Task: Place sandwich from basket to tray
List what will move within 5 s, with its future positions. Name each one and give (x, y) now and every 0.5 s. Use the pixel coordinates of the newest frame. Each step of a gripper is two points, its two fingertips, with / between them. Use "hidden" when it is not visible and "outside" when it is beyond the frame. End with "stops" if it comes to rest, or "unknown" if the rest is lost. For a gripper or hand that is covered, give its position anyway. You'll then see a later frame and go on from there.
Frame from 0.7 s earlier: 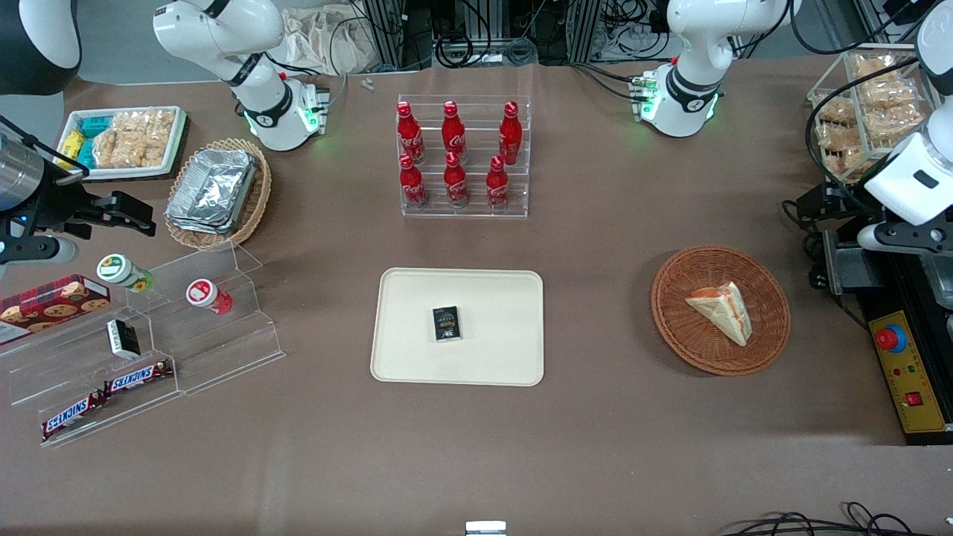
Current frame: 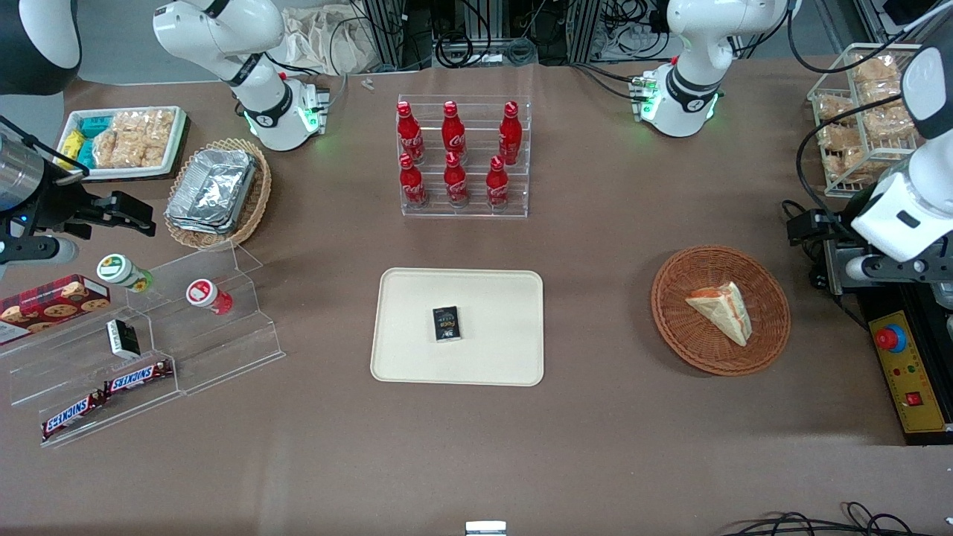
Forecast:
wrapped triangular sandwich: (724, 310) (724, 310) (724, 310) (724, 310) (724, 310) (727, 314) (736, 312) (693, 315) (613, 326) (532, 337) (517, 339)
gripper: (792, 246)/(851, 246) (765, 290)/(811, 272) (734, 312)/(766, 286) (720, 313)/(751, 288) (710, 311)/(738, 286) (718, 311)/(728, 299) (734, 307)/(740, 300) (671, 293)/(681, 288) (561, 313)/(569, 310) (518, 328)/(525, 326) (507, 332)/(533, 326)

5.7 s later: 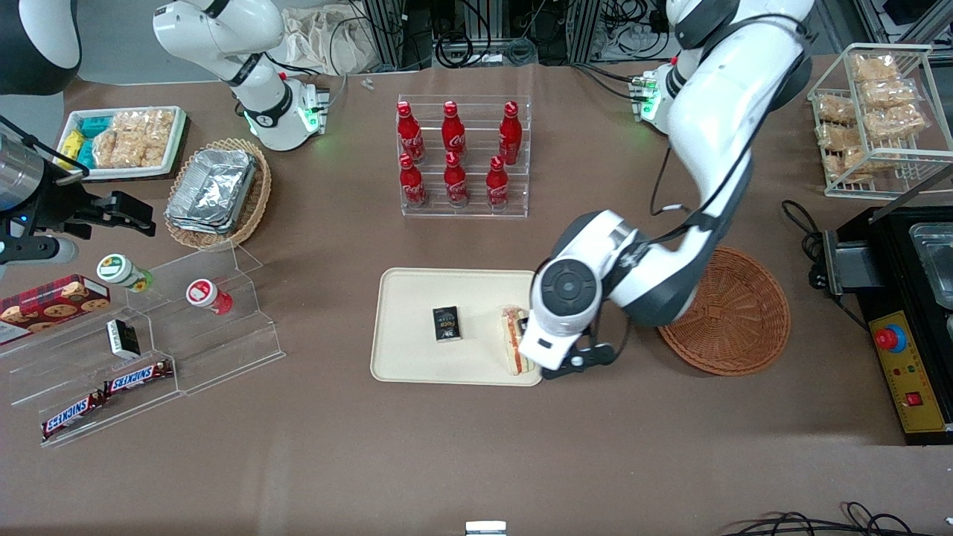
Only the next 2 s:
gripper: (539, 336)/(582, 321) (624, 324)/(675, 309) (726, 279)/(783, 275) (748, 263)/(804, 259) unknown

